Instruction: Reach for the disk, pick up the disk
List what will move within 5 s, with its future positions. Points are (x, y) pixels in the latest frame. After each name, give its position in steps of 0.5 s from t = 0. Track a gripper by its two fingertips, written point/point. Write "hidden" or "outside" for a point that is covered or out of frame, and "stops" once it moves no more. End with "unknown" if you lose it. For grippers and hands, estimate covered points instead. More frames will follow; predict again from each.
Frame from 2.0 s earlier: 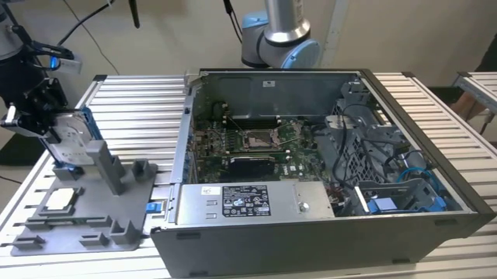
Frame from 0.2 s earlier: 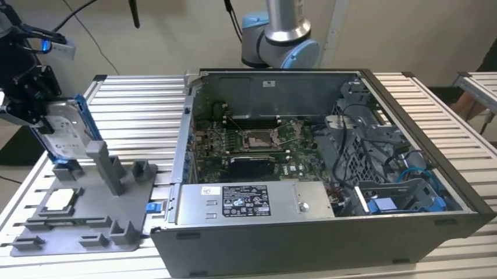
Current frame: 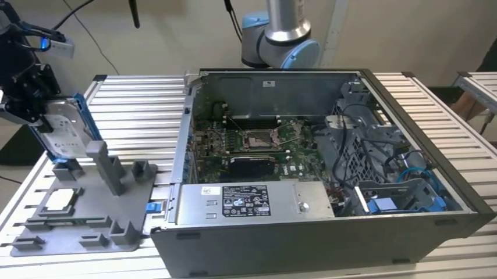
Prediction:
hard disk in blue caddy: (67, 129) (64, 125) (62, 121) (60, 117) (57, 113) (56, 110) (54, 107) (53, 105) (50, 99) (47, 93) (43, 86)
gripper: (51, 127)/(51, 127) (49, 124)/(49, 124) (46, 120)/(46, 120) (43, 117)/(43, 117) (41, 113)/(41, 113) (39, 110)/(39, 110) (37, 107)/(37, 107) (34, 103)/(34, 103) (32, 99)/(32, 99) (27, 93)/(27, 93) (24, 88)/(24, 88)

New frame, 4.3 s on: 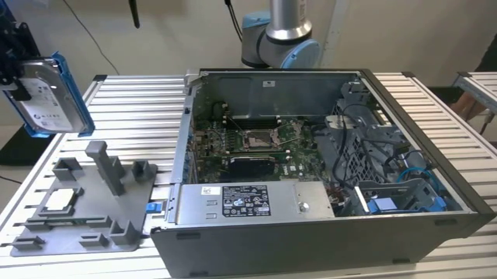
hard disk in blue caddy: (48, 96) (45, 89) (41, 82) (37, 75) (34, 69) (31, 63) (28, 57) (31, 56) (36, 55) (41, 55) (49, 55)
gripper: (30, 96)/(30, 96) (25, 90)/(25, 90) (21, 83)/(21, 83) (15, 75)/(15, 75) (10, 68)/(10, 68) (5, 60)/(5, 60) (2, 56)/(2, 56) (2, 56)/(2, 56) (4, 56)/(4, 56) (15, 56)/(15, 56) (29, 56)/(29, 56)

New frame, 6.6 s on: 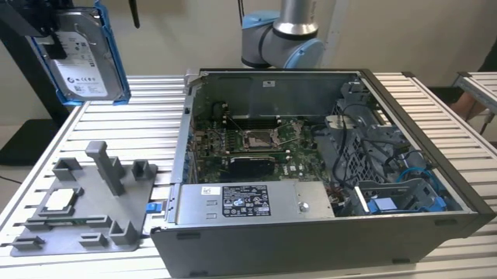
hard disk in blue caddy: (82, 55) (89, 55) (99, 55) (109, 55) (116, 55) (124, 54) (130, 54) (139, 54) (152, 54) (164, 54) (174, 54)
gripper: (62, 55)/(62, 55) (72, 55)/(72, 55) (81, 55)/(81, 55) (90, 55)/(90, 55) (101, 55)/(101, 55) (109, 54)/(109, 54) (113, 54)/(113, 54) (122, 54)/(122, 54) (137, 54)/(137, 54) (151, 54)/(151, 54) (159, 54)/(159, 54)

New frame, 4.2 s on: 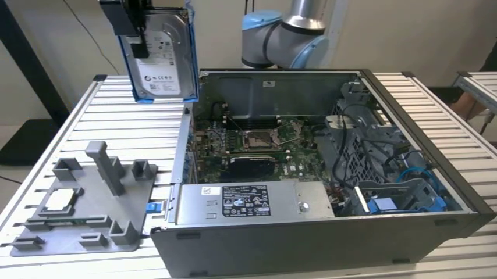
hard disk in blue caddy: (158, 54) (168, 54) (179, 54) (191, 54) (205, 54) (220, 53) (234, 53) (241, 50) (247, 44) (258, 42) (270, 41)
gripper: (143, 54)/(143, 54) (155, 54)/(155, 54) (162, 54)/(162, 54) (175, 54)/(175, 54) (188, 53)/(188, 53) (203, 53)/(203, 53) (217, 53)/(217, 53) (226, 52)/(226, 52) (230, 44)/(230, 44) (238, 41)/(238, 41) (251, 41)/(251, 41)

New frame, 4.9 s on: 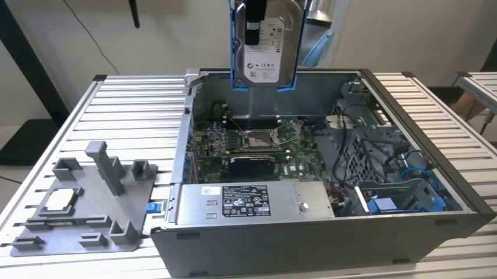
hard disk in blue caddy: (267, 41) (280, 41) (291, 41) (302, 41) (309, 44) (313, 49) (317, 54) (320, 59) (324, 65) (329, 72) (333, 78)
gripper: (249, 41)/(249, 41) (262, 41)/(262, 41) (274, 41)/(274, 41) (284, 41)/(284, 41) (291, 42)/(291, 42) (294, 47)/(294, 47) (297, 53)/(297, 53) (299, 58)/(299, 58) (302, 64)/(302, 64) (306, 70)/(306, 70) (309, 78)/(309, 78)

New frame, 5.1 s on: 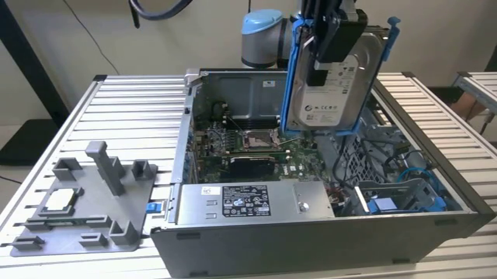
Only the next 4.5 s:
hard disk in blue caddy: (334, 80) (340, 88) (345, 96) (350, 104) (361, 108) (374, 110) (389, 113) (406, 115) (424, 118) (435, 119)
gripper: (310, 79)/(310, 79) (314, 88)/(314, 88) (319, 97)/(319, 97) (323, 105)/(323, 105) (334, 109)/(334, 109) (348, 111)/(348, 111) (364, 114)/(364, 114) (381, 116)/(381, 116) (397, 119)/(397, 119) (414, 120)/(414, 120)

